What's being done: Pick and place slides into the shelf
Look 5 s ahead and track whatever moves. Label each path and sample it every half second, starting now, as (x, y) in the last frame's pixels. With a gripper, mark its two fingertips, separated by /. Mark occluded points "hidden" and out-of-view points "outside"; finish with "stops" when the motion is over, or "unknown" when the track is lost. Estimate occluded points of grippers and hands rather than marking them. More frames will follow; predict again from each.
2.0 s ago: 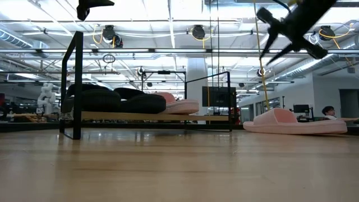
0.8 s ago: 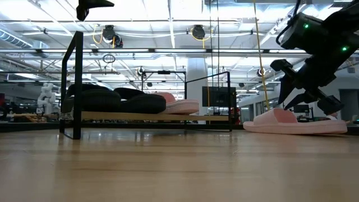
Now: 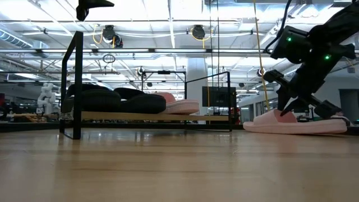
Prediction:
pink slide sandal: (294, 123) (285, 112) (276, 76) (243, 64) (210, 51) (189, 51) (189, 72) (187, 82) (185, 89) (184, 93) (185, 94)
robot's right gripper: (280, 114)/(282, 115) (269, 98)/(270, 99) (269, 65)/(269, 65) (246, 4)/(246, 4) (195, 8)/(195, 8) (185, 41)/(185, 41) (180, 61)/(180, 61) (187, 69)/(187, 69) (180, 79)/(180, 79) (183, 79)/(183, 79) (184, 84)/(184, 84)

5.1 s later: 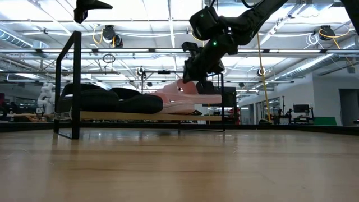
pink slide sandal: (185, 94) (184, 94) (183, 95) (184, 96) (186, 99) (186, 103) (182, 104) (181, 102) (182, 106) (181, 107) (179, 107)
robot's right gripper: (184, 84)/(184, 84) (184, 87)/(184, 87) (186, 90)/(186, 90) (180, 84)/(180, 84) (184, 88)/(184, 88) (179, 98)/(179, 98) (175, 91)/(175, 91) (175, 89)/(175, 89) (178, 98)/(178, 98) (172, 96)/(172, 96) (171, 97)/(171, 98)

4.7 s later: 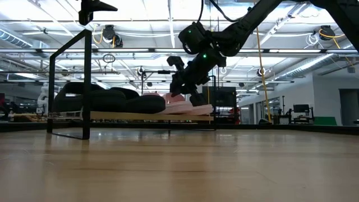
robot's left gripper: (117, 10)/outside (118, 9)/outside (118, 9)/outside (118, 7)/outside (118, 7)/outside (119, 7)/outside (119, 8)/outside (119, 7)/outside (119, 5)/outside (117, 3)/outside outside
robot's right gripper: (171, 96)/(172, 96) (171, 99)/(171, 99) (169, 98)/(170, 99) (166, 95)/(170, 101) (165, 93)/(168, 99) (162, 90)/(165, 97) (160, 90)/(163, 97) (167, 83)/(170, 89) (177, 66)/(181, 72) (200, 34)/(205, 41) outside/(236, 5)

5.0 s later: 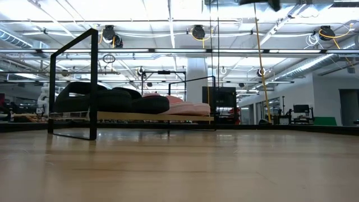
robot's right gripper: outside/(236, 5) outside (278, 8)/(274, 18) (283, 7)/(279, 16) (280, 10)/(278, 19) (280, 12)/(278, 21) (281, 10)/(278, 19) (281, 18)/(277, 26) (278, 27)/(274, 35) (279, 29)/(275, 37) (279, 30)/(274, 38)

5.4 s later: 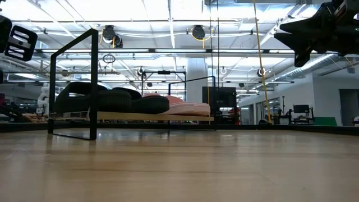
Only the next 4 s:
robot's left gripper: outside outside outside (42, 39)/(17, 24) (28, 14)/outside (20, 12)/outside stops

